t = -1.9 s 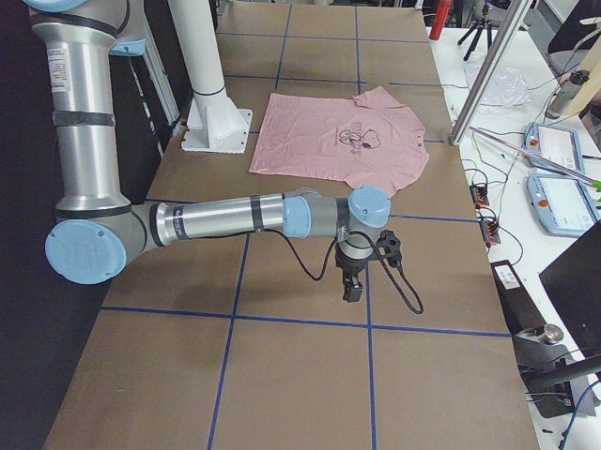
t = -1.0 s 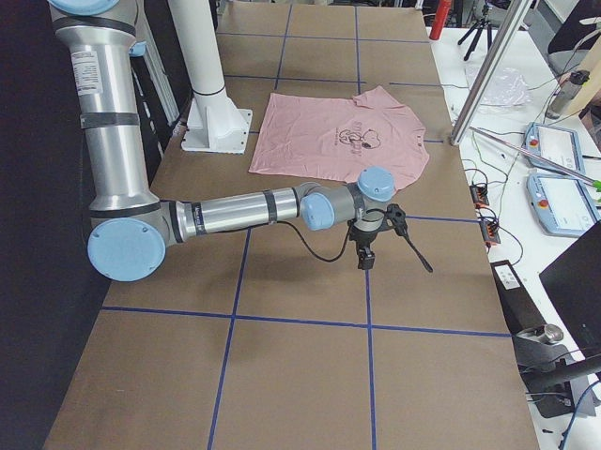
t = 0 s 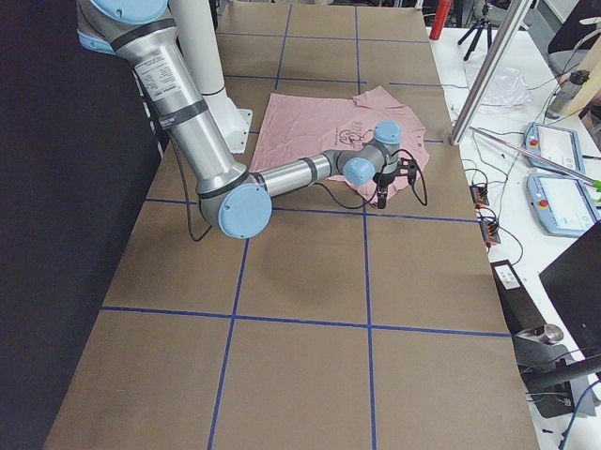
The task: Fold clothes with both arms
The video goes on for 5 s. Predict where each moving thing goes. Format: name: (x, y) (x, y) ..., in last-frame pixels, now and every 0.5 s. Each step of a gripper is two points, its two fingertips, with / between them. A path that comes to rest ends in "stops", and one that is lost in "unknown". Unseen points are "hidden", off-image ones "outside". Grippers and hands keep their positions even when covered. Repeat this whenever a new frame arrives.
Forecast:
robot's left gripper: outside outside outside outside outside outside outside (354, 9)/(350, 12) (364, 42)/(362, 47) (377, 67)/(376, 73) (380, 78)/(379, 85)
robot's right gripper: (381, 190)/(380, 208) (379, 194)/(377, 209) (378, 198)/(376, 210) (379, 203)/(379, 207) (381, 196)/(381, 197) (384, 166)/(384, 167) (388, 158)/(388, 159) (390, 149)/(389, 161) (376, 151)/(374, 170) (361, 157)/(358, 178) (359, 157)/(357, 179)

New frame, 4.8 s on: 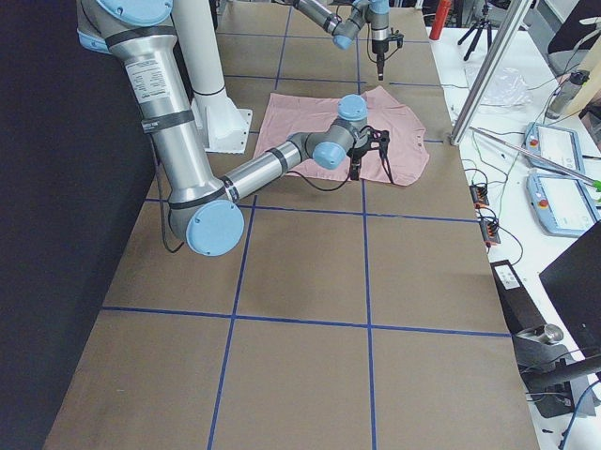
robot's left gripper: (380, 75)/(380, 82) (379, 81)/(378, 88) (380, 84)/(380, 90) (379, 89)/(379, 91) (383, 89)/(383, 89) (380, 103)/(380, 103) (385, 108)/(385, 108) (387, 110)/(387, 110) (385, 108)/(387, 110) (368, 95)/(370, 97) (357, 88)/(359, 90)
robot's right gripper: (359, 157)/(357, 179) (359, 158)/(357, 179) (359, 159)/(357, 181) (360, 158)/(357, 179) (360, 157)/(357, 178) (360, 156)/(358, 177) (361, 156)/(358, 178) (361, 157)/(358, 178) (358, 153)/(356, 174) (341, 137)/(335, 157) (293, 129)/(283, 144)

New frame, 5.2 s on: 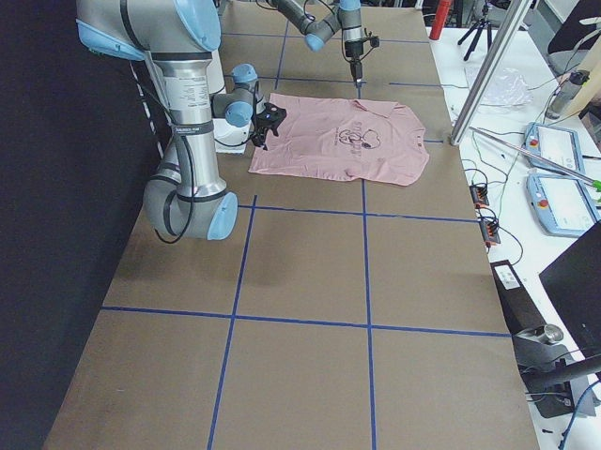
robot's left gripper: (356, 88)/(358, 90) (356, 86)/(359, 89) (356, 86)/(359, 89) (356, 86)/(359, 89) (356, 86)/(359, 89) (356, 86)/(359, 89) (356, 86)/(360, 89) (353, 86)/(357, 89) (305, 94)/(310, 98) (273, 92)/(278, 98) (267, 93)/(272, 100)
robot's right gripper: (276, 138)/(266, 150) (261, 159)/(250, 170) (258, 163)/(247, 174) (255, 164)/(245, 174) (255, 166)/(246, 174) (256, 166)/(247, 175) (254, 169)/(249, 174) (253, 167)/(253, 167) (258, 163)/(258, 163) stops

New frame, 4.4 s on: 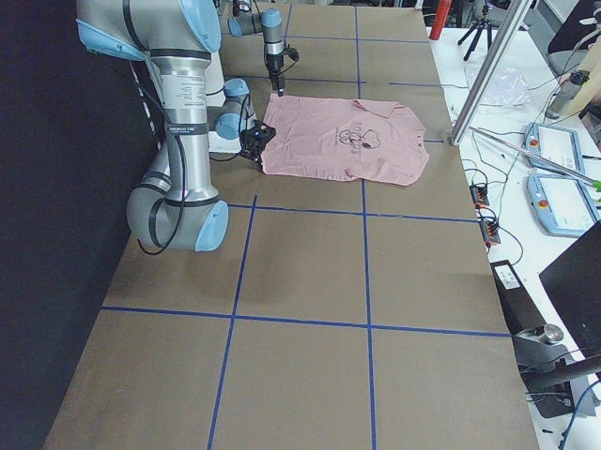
pink t-shirt: (340, 139) (340, 139) (340, 139) (340, 139) (340, 139) (338, 137) (335, 135) (347, 136) (360, 138) (368, 138) (370, 138)
robot's left gripper: (276, 92)/(281, 98) (267, 93)/(272, 100) (268, 94)/(272, 100) (269, 94)/(273, 100) (271, 96)/(271, 96) (268, 88)/(268, 88) (265, 77)/(265, 77) (312, 81)/(312, 81) (350, 80)/(350, 80) (374, 84)/(375, 84) (383, 91)/(383, 92)
robot's right gripper: (260, 163)/(260, 163) (260, 163)/(260, 164) (260, 163)/(260, 163) (260, 163)/(260, 163) (260, 162)/(260, 163) (259, 155)/(258, 155) (262, 146)/(262, 147) (317, 144)/(317, 145) (368, 154)/(368, 154) (399, 161)/(398, 162) (403, 166)/(403, 167)

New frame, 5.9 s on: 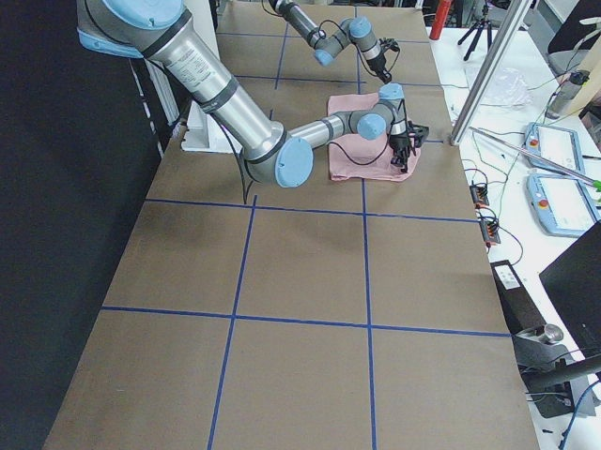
pink t-shirt: (372, 138) (372, 138) (372, 138) (372, 138) (372, 138) (372, 138) (356, 143) (323, 154) (305, 160) (299, 162) (297, 162)
robot's left gripper: (389, 89)/(389, 89) (390, 89)/(391, 90) (388, 89)/(391, 91) (385, 89)/(388, 91) (385, 90)/(388, 91) (385, 90)/(388, 91) (385, 89)/(388, 91) (379, 90)/(383, 90) (362, 91)/(366, 91) (334, 98)/(338, 100) (310, 107)/(315, 113)
robot's right gripper: (404, 171)/(404, 172) (405, 163)/(400, 172) (383, 157)/(377, 168) (354, 161)/(347, 173) (345, 167)/(338, 179) (340, 173)/(337, 177) (326, 173)/(325, 173) (273, 165)/(273, 165) (229, 152)/(226, 157) (260, 143)/(248, 161) (299, 143)/(286, 161)

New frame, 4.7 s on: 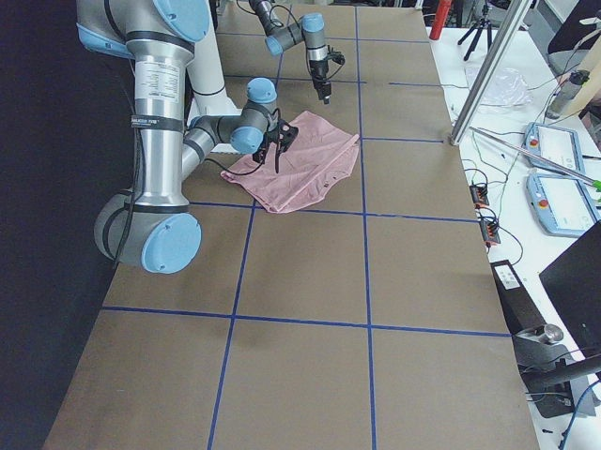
pink t-shirt: (297, 162) (297, 162) (297, 162) (297, 162) (299, 161) (316, 152) (333, 142) (348, 134) stops
robot's left gripper: (321, 102)/(325, 106) (307, 109)/(312, 114) (304, 111)/(308, 117) (304, 113)/(307, 117) (306, 115)/(306, 116) (321, 105)/(321, 105) (369, 98)/(369, 98) (399, 101)/(399, 101) (395, 99)/(397, 101) (378, 88)/(383, 92) (373, 84)/(379, 88)
robot's right gripper: (278, 144)/(265, 162) (305, 143)/(292, 161) (311, 143)/(298, 161) (312, 143)/(299, 161) (312, 142)/(299, 161) (313, 141)/(300, 160) (315, 134)/(302, 154) (318, 123)/(306, 143) (312, 119)/(301, 138) (303, 130)/(292, 145) (303, 140)/(291, 153)

